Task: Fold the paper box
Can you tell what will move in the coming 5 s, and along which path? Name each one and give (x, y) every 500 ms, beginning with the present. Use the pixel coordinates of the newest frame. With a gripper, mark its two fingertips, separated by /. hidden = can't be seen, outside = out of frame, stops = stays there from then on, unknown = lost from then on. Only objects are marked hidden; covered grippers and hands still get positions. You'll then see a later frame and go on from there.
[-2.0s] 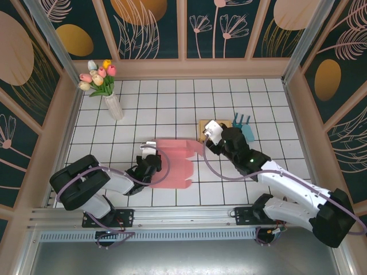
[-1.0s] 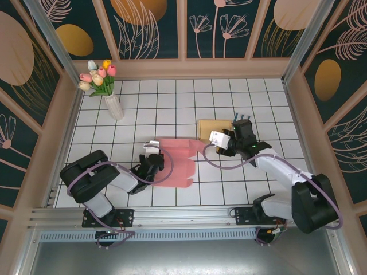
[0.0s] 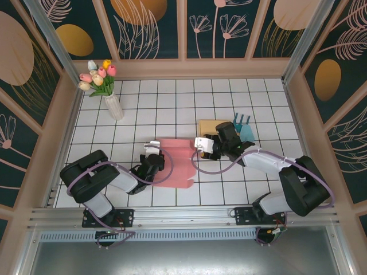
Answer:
pink paper box: (174, 162) (175, 162) (175, 161) (177, 158) (179, 156) (181, 155) (183, 154) (184, 154) (182, 154) (180, 154) (176, 153)
robot's right gripper: (201, 152)/(203, 141) (195, 153)/(196, 143) (190, 152)/(193, 143) (187, 142)/(191, 138) (191, 136)/(193, 135) (191, 137)/(198, 135) (194, 139)/(196, 138) (196, 137)/(201, 136) (187, 141)/(194, 139) (185, 131)/(190, 129) (188, 134)/(195, 132)

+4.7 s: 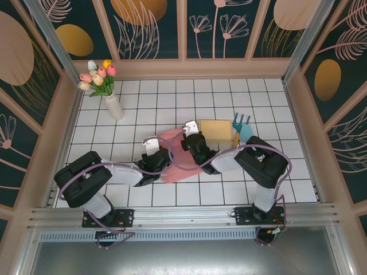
pink paper box: (179, 154) (174, 151) (168, 149) (162, 146) (148, 154) (157, 156) (161, 155) stops
robot's left gripper: (156, 147)/(157, 147) (155, 145)/(156, 145) (156, 127)/(158, 127) (162, 118)/(162, 119) (162, 136)/(161, 136) (174, 150)/(172, 151) (184, 144)/(178, 150) (188, 123)/(190, 132) (130, 142)/(141, 142) (125, 150)/(137, 148) (123, 154)/(135, 152)
robot's right gripper: (188, 130)/(190, 129) (189, 139)/(197, 136) (209, 127)/(222, 125) (226, 132)/(241, 130) (227, 133)/(243, 131) (228, 134)/(244, 132) (227, 134)/(243, 132) (224, 135)/(241, 133) (210, 137)/(226, 131) (168, 140)/(172, 124) (168, 142)/(167, 139)

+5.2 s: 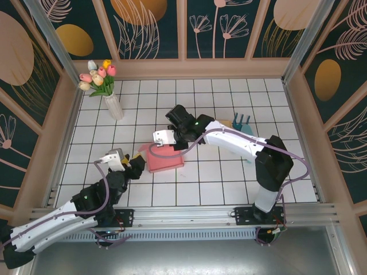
pink paper box: (164, 155) (184, 152) (189, 151) (189, 152) (189, 152) (191, 148) (187, 142) (185, 143) (182, 145) (181, 145) (180, 136)
robot's left gripper: (129, 155)/(140, 154) (145, 150)/(160, 156) (158, 140)/(170, 150) (163, 138)/(171, 147) (170, 139)/(172, 141) (172, 137)/(173, 137) (168, 135)/(168, 135) (166, 136)/(166, 136) (164, 135)/(164, 135) (162, 135)/(162, 135) (161, 130)/(162, 130)
robot's right gripper: (170, 142)/(170, 141) (191, 139)/(191, 138) (200, 138)/(200, 137) (199, 139)/(199, 139) (198, 141)/(198, 140) (197, 139)/(198, 134) (208, 135)/(214, 123) (210, 135)/(214, 124) (199, 141)/(201, 133) (194, 138)/(199, 133) (189, 130)/(196, 129)

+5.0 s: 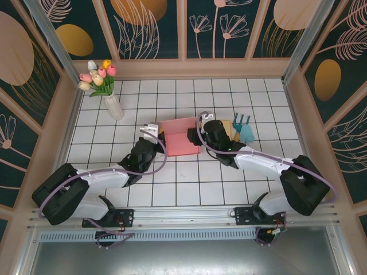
pink paper box: (180, 136) (180, 140) (180, 147) (181, 149) (181, 149) (182, 149) (182, 149) (182, 150) (186, 151) (188, 151) (190, 155)
robot's left gripper: (161, 129)/(162, 129) (163, 130)/(163, 130) (164, 138)/(165, 138) (164, 143)/(164, 143) (164, 148)/(165, 148) (164, 146)/(165, 146) (164, 147)/(165, 147) (165, 147)/(166, 147) (168, 147)/(172, 149) (165, 148)/(175, 152) (153, 145)/(165, 148)
robot's right gripper: (189, 130)/(196, 129) (193, 133)/(196, 132) (197, 140)/(197, 140) (197, 146)/(197, 146) (197, 148)/(198, 148) (195, 148)/(200, 147) (195, 153)/(205, 151) (197, 132)/(211, 132) (193, 143)/(206, 143) (193, 142)/(206, 142) (196, 147)/(209, 146)

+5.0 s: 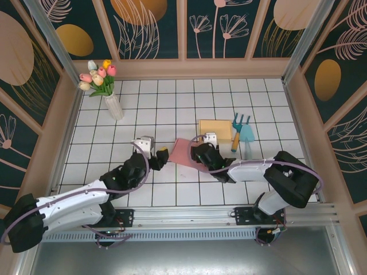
robot's left gripper: (153, 145)/(165, 148) (160, 152)/(173, 155) (161, 153)/(172, 155) (161, 153)/(172, 155) (160, 152)/(178, 149) (161, 156)/(180, 148) (163, 157)/(182, 150) (164, 159)/(182, 152) (166, 163)/(183, 155) (170, 168)/(186, 159) (171, 168)/(185, 159)
robot's right gripper: (196, 147)/(209, 146) (192, 150)/(206, 147) (192, 147)/(205, 145) (199, 153)/(211, 153) (196, 156)/(207, 156) (198, 157)/(209, 157) (198, 157)/(210, 157) (197, 155)/(208, 154) (195, 153)/(206, 152) stops

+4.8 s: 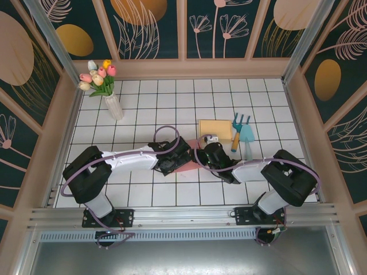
pink paper box: (185, 156) (186, 155) (186, 154) (186, 153) (183, 150) (178, 148) stops
robot's left gripper: (171, 168)/(185, 159) (171, 167)/(185, 158) (171, 166)/(185, 157) (170, 166)/(185, 157) (166, 160)/(183, 153) (162, 160)/(179, 152) (161, 167)/(179, 158) (161, 159)/(178, 147) (164, 162)/(178, 148) stops
robot's right gripper: (194, 151)/(204, 151) (195, 152)/(205, 152) (197, 158)/(209, 156) (201, 157)/(212, 156) (197, 151)/(208, 150) (194, 150)/(203, 150) stops

